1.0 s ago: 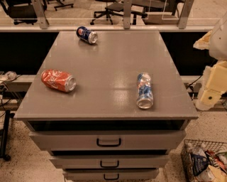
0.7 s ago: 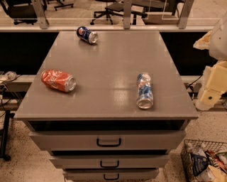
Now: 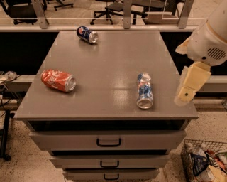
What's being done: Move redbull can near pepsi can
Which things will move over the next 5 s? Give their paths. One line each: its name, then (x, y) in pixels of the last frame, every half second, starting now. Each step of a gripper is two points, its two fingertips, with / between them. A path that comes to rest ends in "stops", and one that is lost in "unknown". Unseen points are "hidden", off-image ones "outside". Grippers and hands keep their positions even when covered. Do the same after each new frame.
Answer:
silver and blue Red Bull can: (145, 91) (145, 91) (145, 91) (145, 89) (146, 85) (147, 80) (149, 73) (150, 65) (149, 63) (147, 63) (146, 62)
robot gripper: (179, 103)/(179, 91) (153, 96)/(155, 85) (142, 94)/(147, 83) (137, 94)/(146, 83) (139, 96)/(149, 84) (141, 95)/(152, 83) (144, 87)/(154, 76) (148, 80)/(157, 69) (148, 77)/(156, 66) (146, 76)/(155, 66) (145, 75)/(154, 65)

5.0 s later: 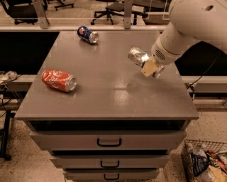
silver and blue Red Bull can: (146, 62) (142, 57) (138, 51) (132, 46) (124, 43) (117, 43) (110, 44) (105, 43) (103, 42) (105, 44) (105, 45)
robot gripper: (145, 75)/(154, 65) (141, 69)/(149, 60) (138, 63)/(145, 54) (132, 58)/(140, 49) (124, 54)/(132, 46) (118, 54)/(125, 46) (111, 54)/(119, 46) (106, 54)/(114, 46) (104, 53)/(112, 44) (100, 56)/(112, 43) (103, 55)/(114, 42)

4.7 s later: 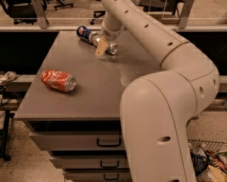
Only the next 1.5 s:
robot gripper: (98, 57)/(112, 42) (105, 54)/(115, 41) (112, 50)/(119, 40) (116, 48)/(121, 40)

